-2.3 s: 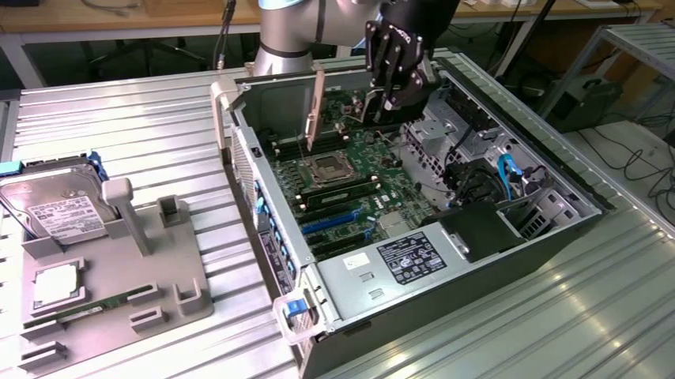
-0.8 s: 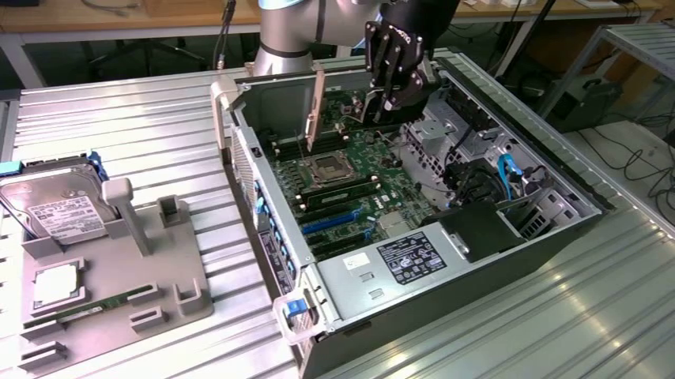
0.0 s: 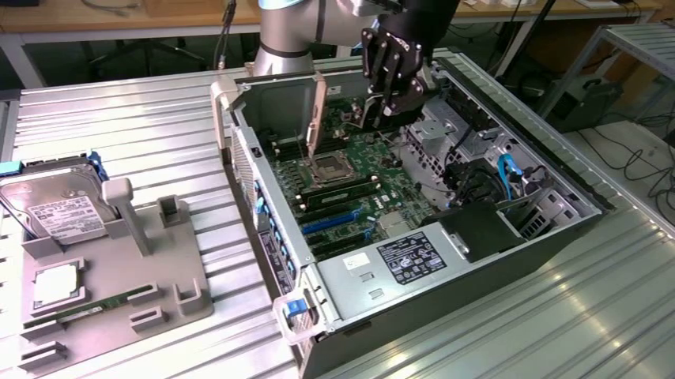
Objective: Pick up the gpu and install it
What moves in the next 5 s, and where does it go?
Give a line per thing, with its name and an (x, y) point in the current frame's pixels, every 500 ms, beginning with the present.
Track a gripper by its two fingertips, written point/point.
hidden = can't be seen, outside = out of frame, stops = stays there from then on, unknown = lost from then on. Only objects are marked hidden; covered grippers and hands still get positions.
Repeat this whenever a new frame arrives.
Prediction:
green graphics card with black fan: (365, 113) (365, 115) (365, 117) (364, 118) (362, 121) (361, 123) (361, 125) (360, 126) (360, 128) stops
gripper: (374, 117)/(380, 126) (373, 118)/(380, 127) (372, 120)/(380, 129) (371, 121)/(378, 130) (370, 123)/(377, 132) (369, 125)/(376, 133) (369, 126)/(376, 134) (368, 127)/(375, 136) (368, 129)/(375, 137) stops

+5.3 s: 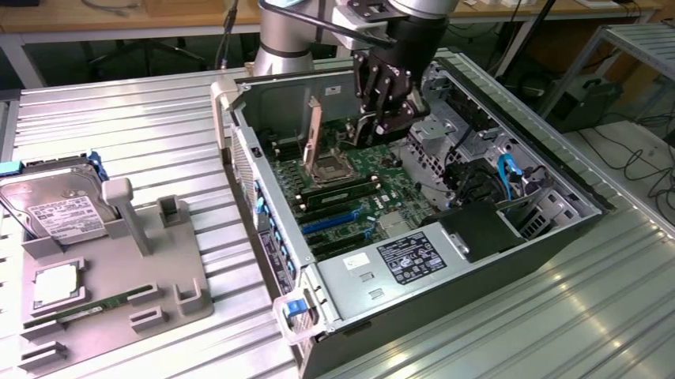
green graphics card with black fan: (359, 135) (358, 137) (357, 140) (356, 143) (355, 145) (354, 150) (353, 154) (352, 157) (352, 160) (351, 162) (350, 165)
gripper: (366, 134)/(373, 142) (366, 137)/(372, 145) (365, 139)/(371, 147) (364, 141)/(371, 150) (363, 144)/(370, 152) (363, 147)/(369, 155) (362, 150)/(368, 159) (361, 153)/(367, 161) (360, 155)/(366, 164) (359, 158)/(365, 167) (358, 161)/(364, 169)

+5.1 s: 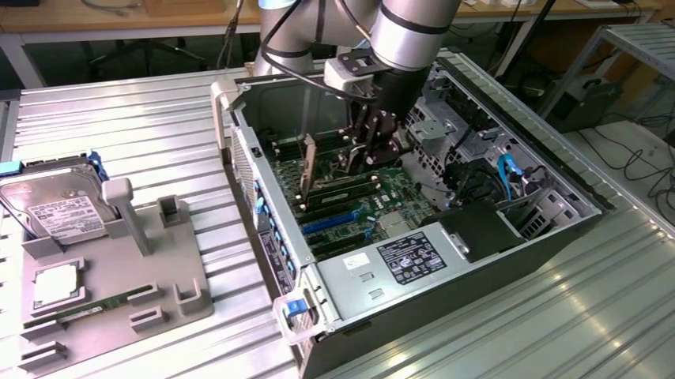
green graphics card with black fan: (350, 165) (350, 169) (349, 173) (349, 177) (348, 180) (344, 186) (340, 192) (337, 198) (335, 202) stops
gripper: (358, 161)/(364, 170) (357, 163)/(363, 171) (356, 167)/(361, 175) (359, 172)/(364, 180) (359, 176)/(364, 184) (357, 183)/(362, 192) (350, 188)/(355, 196) (346, 193)/(350, 202) (347, 200)/(352, 209) stops

